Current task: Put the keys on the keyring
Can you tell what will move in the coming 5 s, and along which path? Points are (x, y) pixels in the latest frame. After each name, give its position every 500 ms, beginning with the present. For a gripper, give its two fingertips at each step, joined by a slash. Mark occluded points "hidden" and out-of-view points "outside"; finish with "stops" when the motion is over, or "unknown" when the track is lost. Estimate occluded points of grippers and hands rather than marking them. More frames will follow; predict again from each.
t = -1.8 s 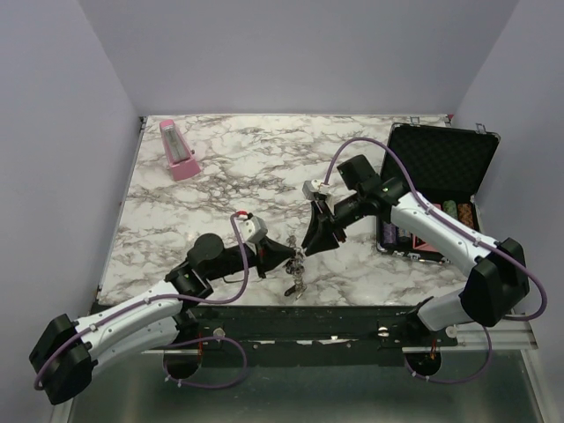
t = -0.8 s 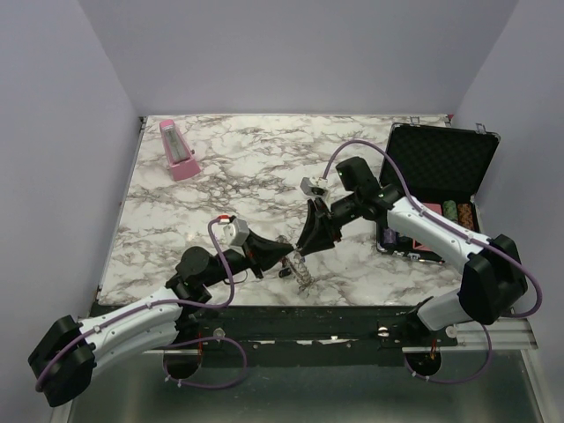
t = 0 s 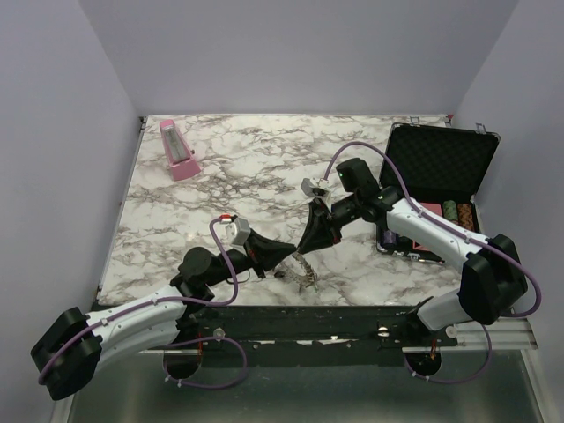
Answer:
metal disc keyring with tagged keys: (295, 264) (294, 270) (306, 272) (320, 265) stops
key with blue tag: hidden hidden (308, 260) (344, 258) (353, 257) stops
robot's left gripper: (296, 245)/(296, 245) (294, 248)/(294, 248) (289, 240)/(295, 252) (283, 250)/(290, 260) (283, 250)/(294, 260) (272, 247)/(284, 257) (271, 250)/(283, 260) (274, 252)/(286, 261) (276, 252)/(287, 262) (276, 252)/(288, 261) (281, 254)/(292, 266)
robot's right gripper: (298, 251)/(297, 250) (299, 251)/(299, 251) (301, 252)/(301, 252) (303, 246)/(302, 244) (330, 246)/(331, 237) (342, 249)/(346, 238) (344, 247)/(345, 245) (345, 246)/(347, 243) (344, 248)/(344, 247) stops

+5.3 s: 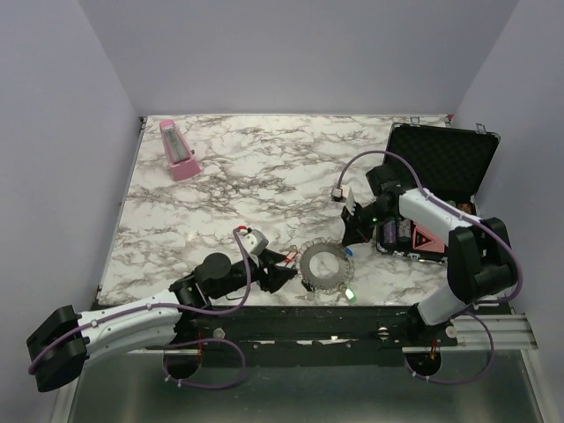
metal disc keyring with tagged keys: (323, 265) (323, 263) (321, 260) (321, 257) (323, 254) (325, 253) (326, 253) (327, 253) (327, 253) (329, 250) (330, 247)
key with blue tag: (347, 249) (339, 240) (334, 234) (331, 230) stops
robot's left gripper: (287, 257)/(297, 270) (294, 257)/(303, 272) (311, 251)/(321, 267) (320, 239)/(330, 253) (320, 236)/(329, 250) (328, 234)/(334, 243) (332, 235)/(335, 241) (332, 236)/(334, 239) (332, 237)/(332, 237) (324, 237)/(324, 237) (318, 243)/(318, 243)
robot's right gripper: (343, 243)/(343, 243) (343, 240)/(343, 240) (340, 233)/(340, 233) (336, 226)/(336, 226) stops

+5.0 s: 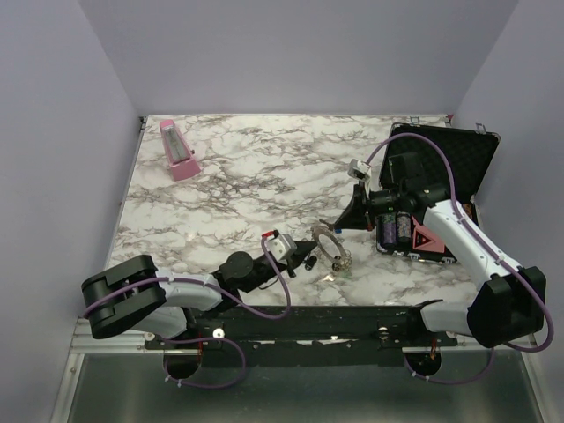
robot's left gripper: (318, 243)/(318, 243) (321, 236)/(327, 243) (326, 238)/(331, 246) (329, 234)/(333, 240) (332, 236)/(333, 237) (333, 236)/(333, 236) (323, 236)/(323, 236) (318, 232)/(318, 232) (320, 229)/(320, 229) (321, 229)/(321, 229) (323, 241)/(323, 241)

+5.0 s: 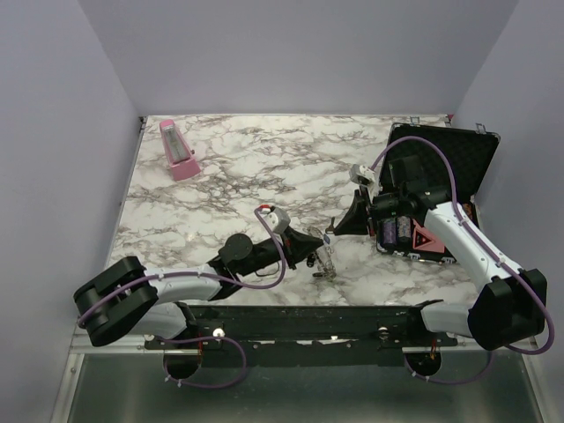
metal disc keyring with tagged keys: (322, 251) (323, 254) (308, 247) (299, 209) (296, 184) (293, 207) (287, 214) stops
key with blue tag: (329, 233) (330, 234) (313, 240) (301, 208) (292, 187) (287, 209) (280, 219) stops
robot's left gripper: (323, 241)/(323, 241) (324, 241)/(324, 241) (309, 231)/(309, 231) (294, 184)/(294, 184) (294, 157)/(294, 157) (273, 222)/(277, 222) (234, 197)/(258, 204) (198, 210)/(226, 218) (190, 223)/(220, 231) stops
robot's right gripper: (335, 230)/(335, 230) (335, 232)/(335, 232) (337, 237)/(336, 225) (341, 232)/(341, 220) (345, 229)/(346, 217) (345, 230)/(346, 218) (352, 227)/(355, 211) (362, 187)/(380, 172) (371, 168)/(394, 163) (372, 172)/(396, 168) (373, 173)/(396, 169)

